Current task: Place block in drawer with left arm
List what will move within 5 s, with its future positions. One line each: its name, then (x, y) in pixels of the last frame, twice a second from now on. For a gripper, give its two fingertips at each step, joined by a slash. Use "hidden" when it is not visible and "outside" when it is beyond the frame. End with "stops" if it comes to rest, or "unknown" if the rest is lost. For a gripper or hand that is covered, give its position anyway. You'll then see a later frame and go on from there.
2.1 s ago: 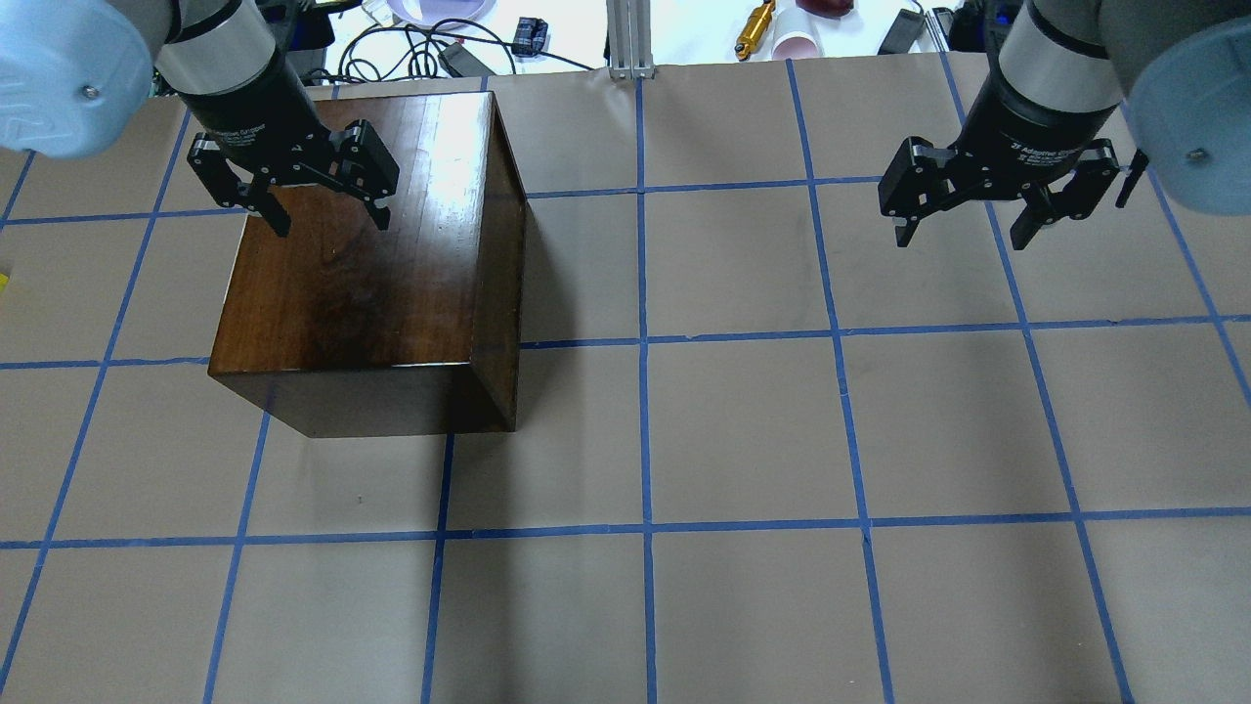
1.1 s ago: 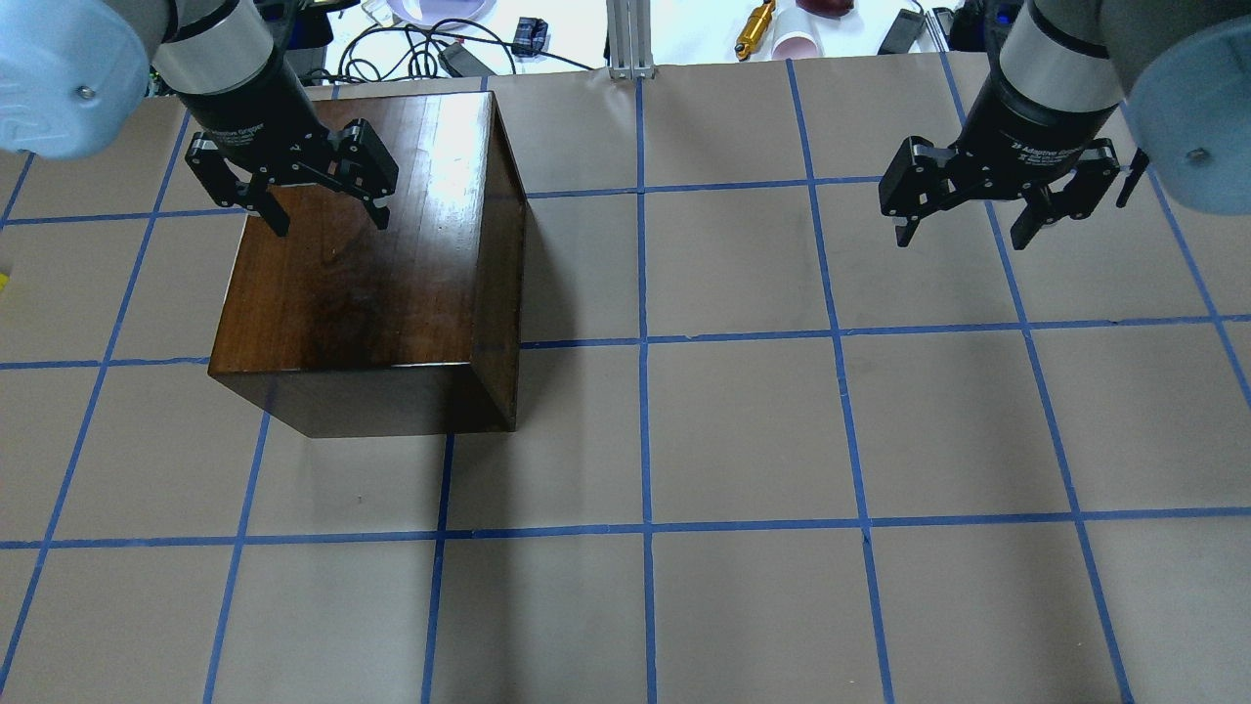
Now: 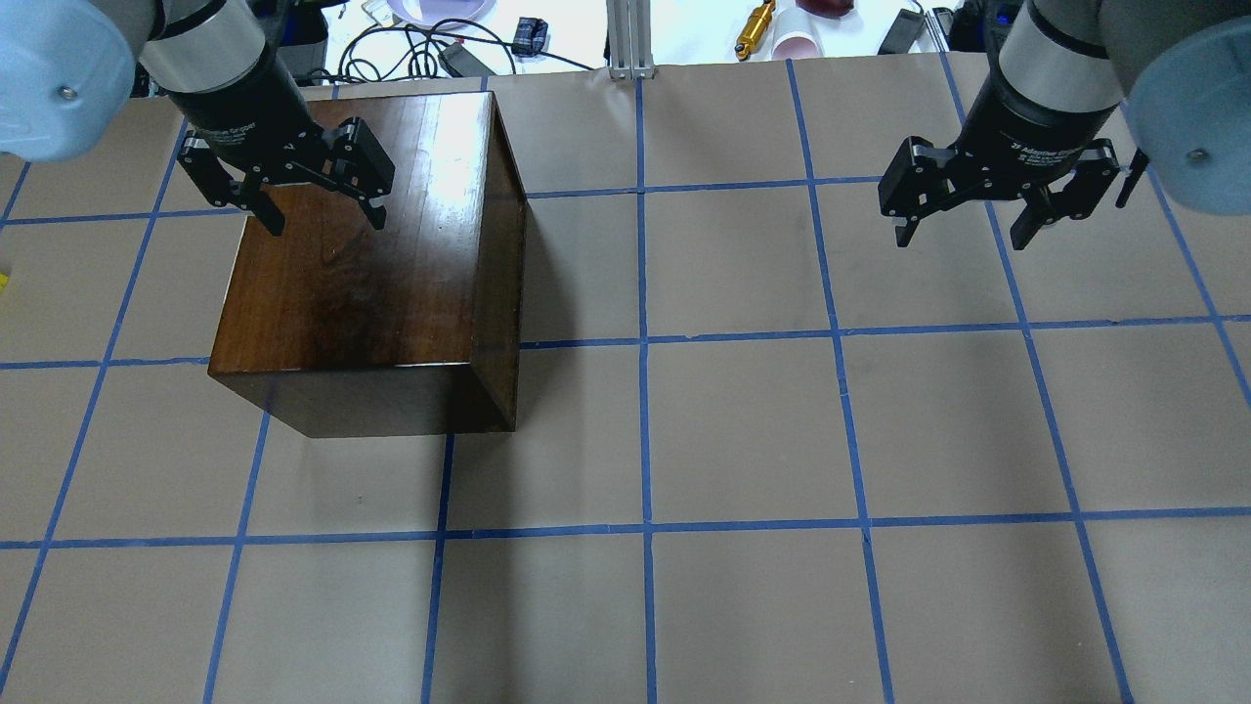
robot's left gripper: (285, 230)/(379, 224) (286, 230)/(380, 224) (285, 231)/(379, 225) (282, 230)/(376, 224) (281, 231)/(375, 225) (274, 223)/(367, 216) (230, 206)/(322, 196) (159, 197)/(248, 189) (114, 193)/(190, 182) (131, 196)/(195, 187) (165, 216)/(221, 208)

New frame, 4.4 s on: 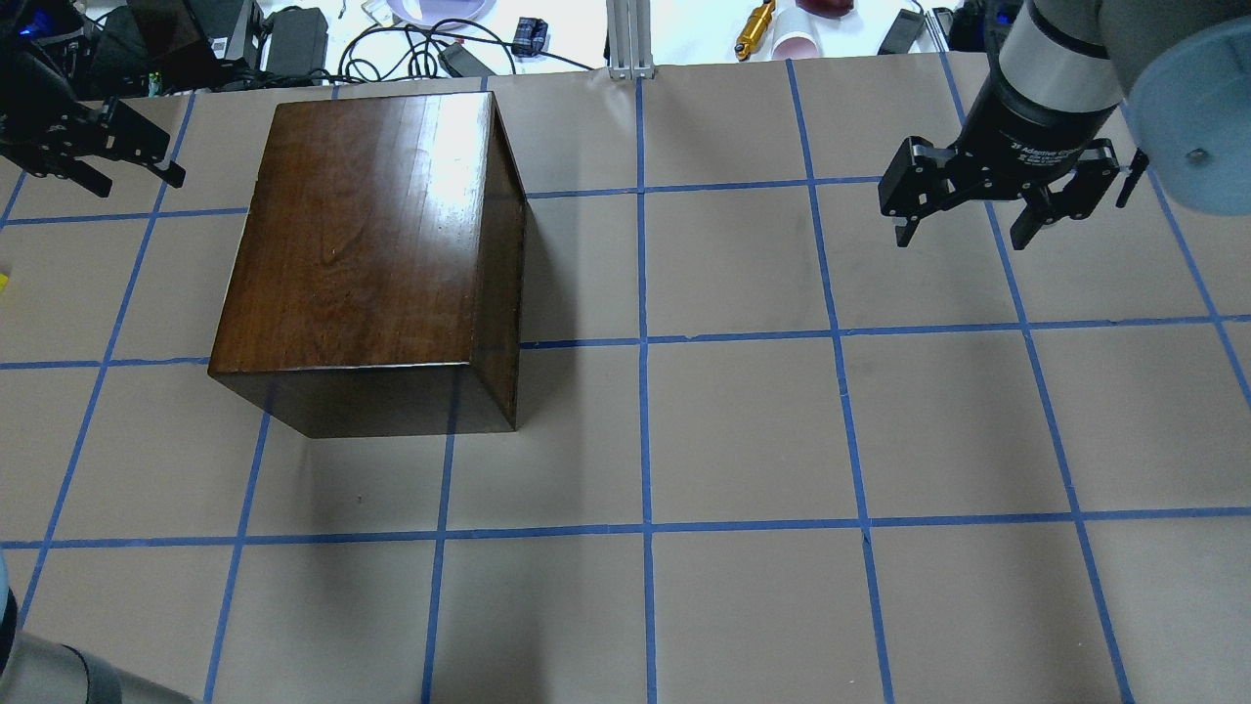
wooden drawer: (346, 256) (346, 256) (346, 256) (346, 256) (346, 256) (346, 256) (346, 256) (337, 256) (328, 256) (312, 257) (296, 258)
robot's left gripper: (120, 192)/(186, 183) (159, 212)/(217, 203) (180, 233)/(234, 224) (196, 257)/(249, 248) (203, 270)/(255, 261) (208, 275)/(259, 265) (211, 274)/(261, 266) (204, 276)/(252, 268) (195, 275)/(243, 267) (183, 269)/(229, 264) (165, 269)/(211, 265)

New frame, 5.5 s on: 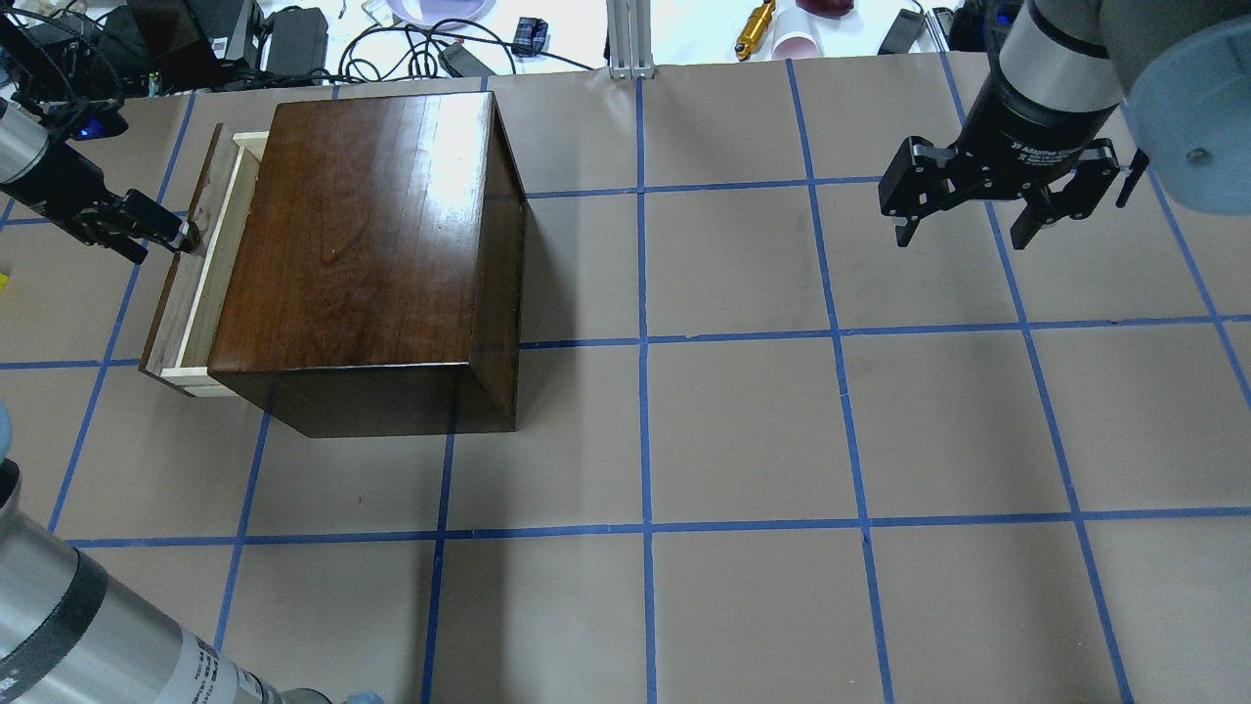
wooden drawer: (281, 258) (274, 259) (267, 260) (256, 262) (253, 262) (245, 260) (239, 258) (236, 258) stops
robot's left gripper: (150, 263)/(197, 261) (141, 261)/(189, 261) (135, 256)/(182, 257) (127, 257)/(174, 259) (123, 257)/(170, 260) (114, 249)/(160, 255) (111, 247)/(157, 254) (106, 243)/(152, 250) (102, 242)/(148, 249) stops

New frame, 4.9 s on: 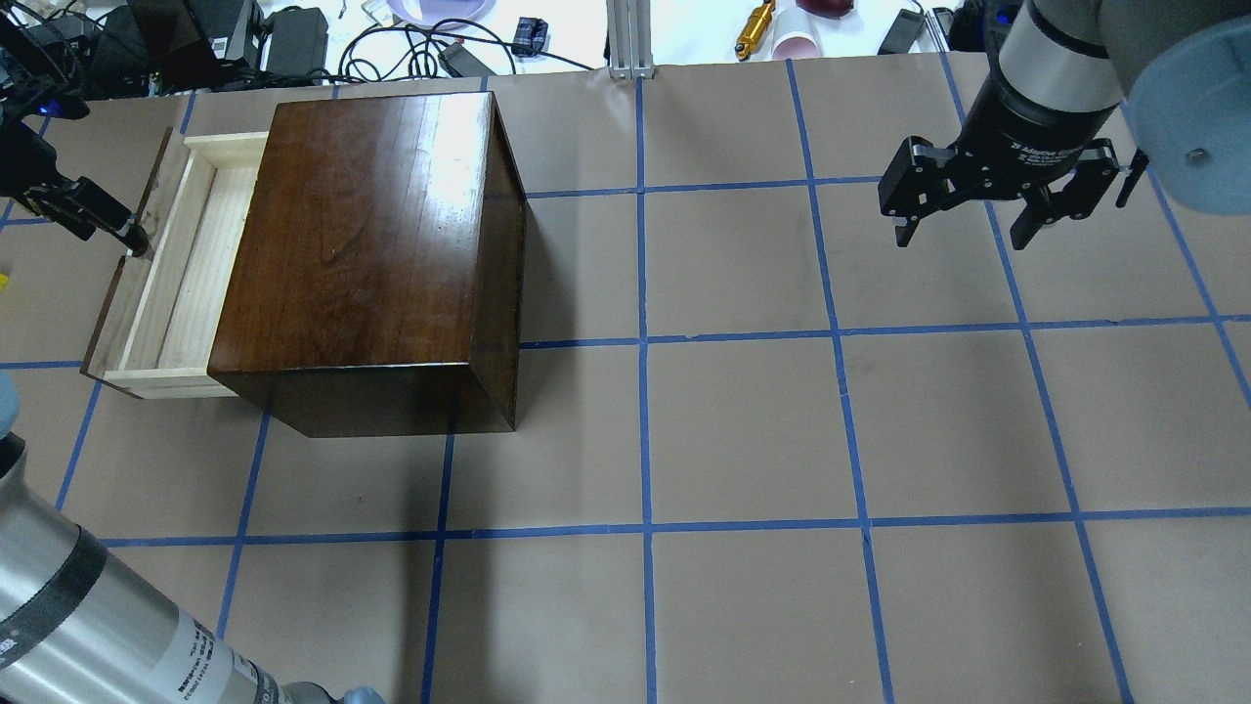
robot's left gripper: (96, 239)/(142, 248) (92, 242)/(138, 249) (18, 222)/(70, 228) outside/(4, 214) outside outside outside outside outside outside outside

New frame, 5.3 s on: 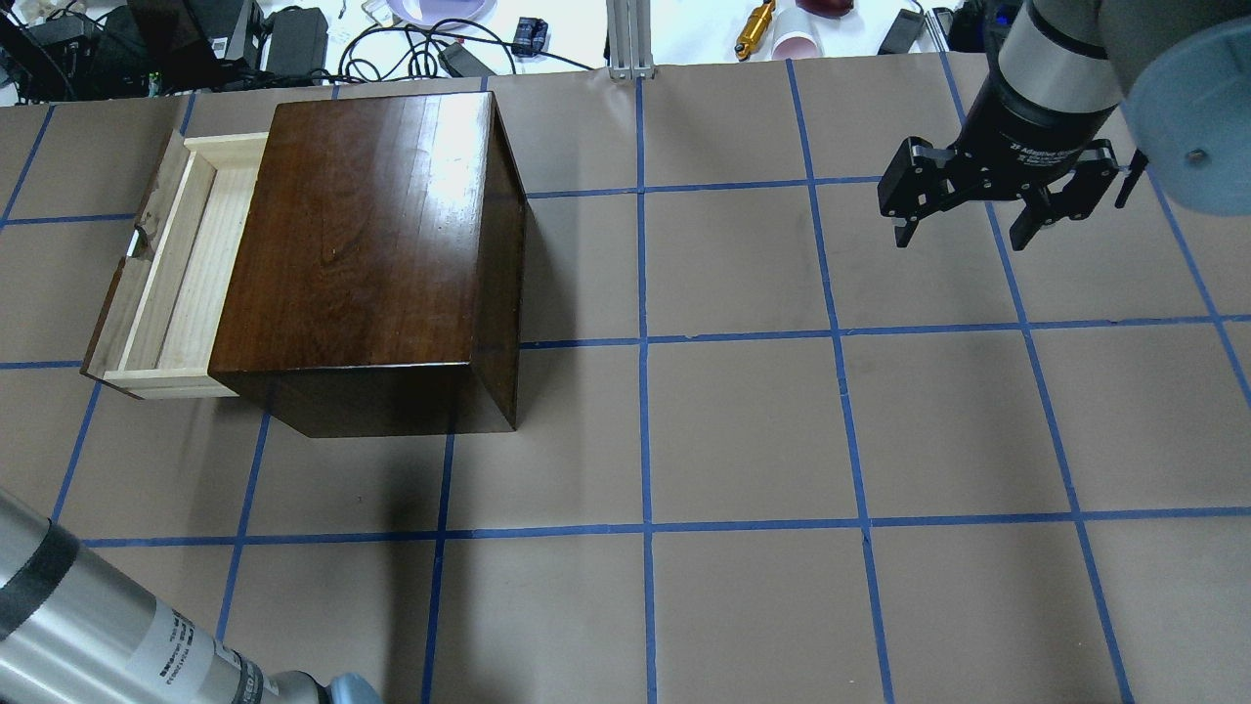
yellow block: hidden (63, 123) (99, 151) (157, 196) (196, 224) (209, 230) (222, 236) stops
robot's left gripper: outside (1, 130)/(48, 129) (111, 167)/(157, 165) (150, 214)/(193, 212) (186, 244)/(226, 243) (195, 240)/(244, 237) (167, 208)/(238, 204) (185, 171)/(264, 164) (247, 154)/(335, 141) (303, 183)/(393, 171) (301, 208)/(394, 202)

